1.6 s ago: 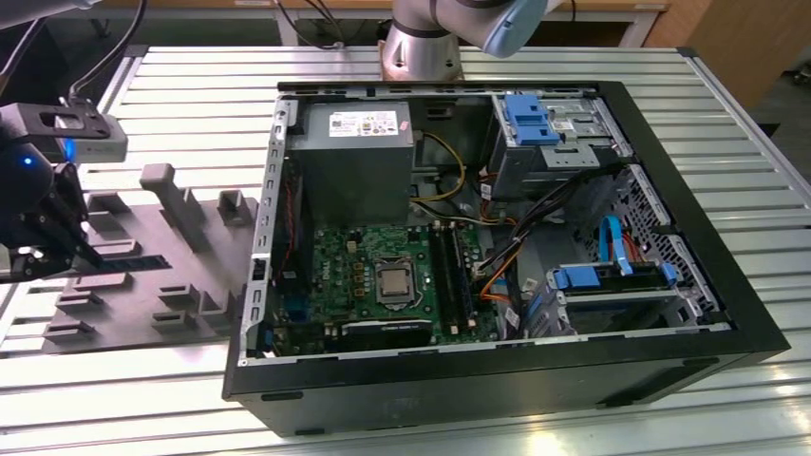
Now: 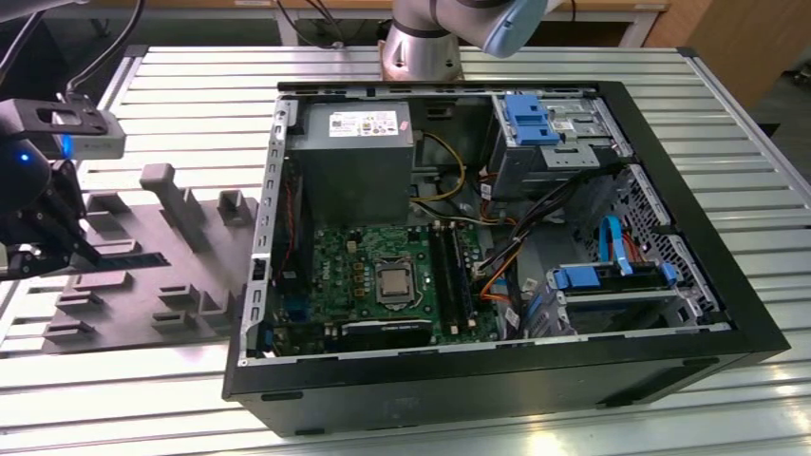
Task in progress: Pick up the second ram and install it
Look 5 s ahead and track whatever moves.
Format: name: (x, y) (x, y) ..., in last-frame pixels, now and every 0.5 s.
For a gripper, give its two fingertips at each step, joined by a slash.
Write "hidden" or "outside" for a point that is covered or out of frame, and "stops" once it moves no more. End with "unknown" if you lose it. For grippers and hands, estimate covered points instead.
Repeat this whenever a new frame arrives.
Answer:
dark green RAM stick: (104, 263) (102, 263) (102, 262) (101, 261) (99, 259) (98, 257) (98, 256) (96, 255) stops
gripper: (90, 268)/(89, 270) (89, 267)/(89, 269) (88, 266)/(88, 267) (87, 264)/(86, 266) (85, 262)/(85, 264) (84, 261)/(84, 263) (83, 259)/(82, 261) (82, 258)/(81, 260) stops

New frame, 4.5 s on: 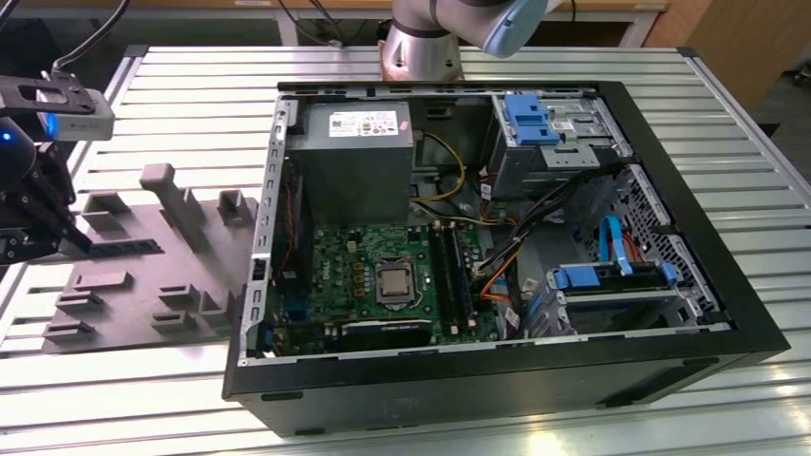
dark green RAM stick: (94, 252) (93, 250) (91, 249) (91, 247) (90, 246) (89, 243) (88, 241) (86, 240) stops
gripper: (80, 255)/(79, 257) (79, 253)/(78, 255) (78, 252)/(77, 253) (77, 249)/(76, 251) (76, 248)/(75, 250) (75, 246)/(74, 248) (74, 244)/(73, 246) (72, 242)/(72, 244) (70, 240)/(70, 242) stops

